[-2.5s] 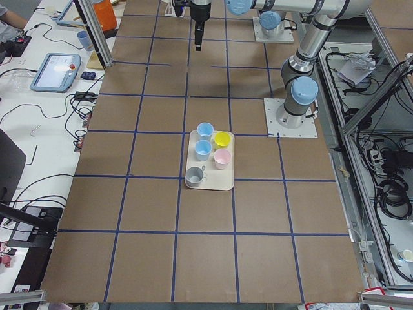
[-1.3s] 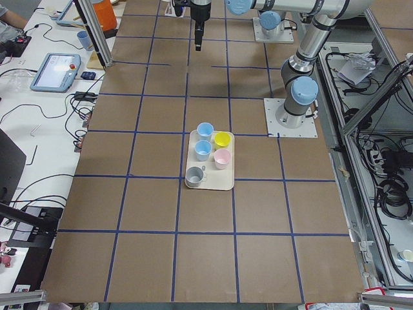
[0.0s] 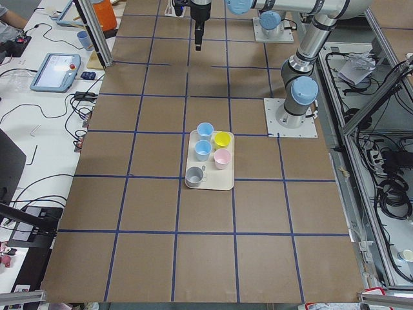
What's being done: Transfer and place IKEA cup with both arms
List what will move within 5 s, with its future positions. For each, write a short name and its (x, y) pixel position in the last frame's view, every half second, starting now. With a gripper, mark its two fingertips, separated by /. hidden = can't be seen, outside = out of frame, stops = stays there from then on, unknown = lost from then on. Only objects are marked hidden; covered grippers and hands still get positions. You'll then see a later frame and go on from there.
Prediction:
robot's left gripper: (198, 51)/(200, 38) (198, 50)/(199, 38) (197, 51)/(198, 37) (200, 47)/(200, 31) (201, 31)/(199, 10) outside outside outside outside outside outside

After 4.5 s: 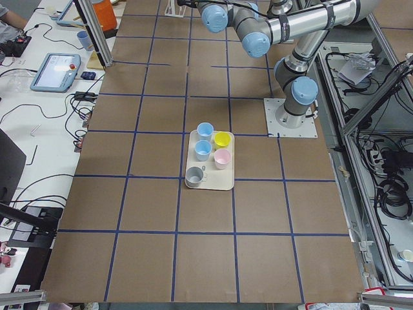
cream plastic cup: hidden hidden hidden hidden hidden (189, 74) (204, 120) (214, 148) (216, 161) (219, 173) (220, 173)
robot's left gripper: outside outside outside outside (179, 17)/(179, 16) (187, 71)/(187, 70) (203, 114)/(203, 113) (216, 150)/(217, 150) (217, 163)/(218, 162) (220, 168)/(220, 167) (221, 168)/(222, 166)

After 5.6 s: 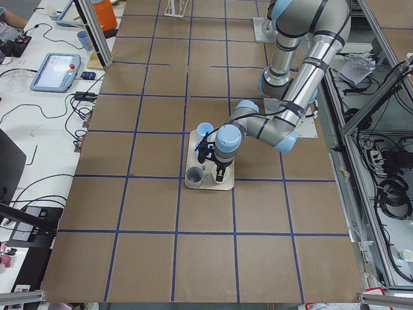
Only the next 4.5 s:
robot's left gripper: (219, 176)/(222, 159) (215, 172)/(219, 152) (198, 132)/(202, 113) (193, 75)/(196, 59) (201, 50)/(203, 37) (200, 46)/(201, 33) stops

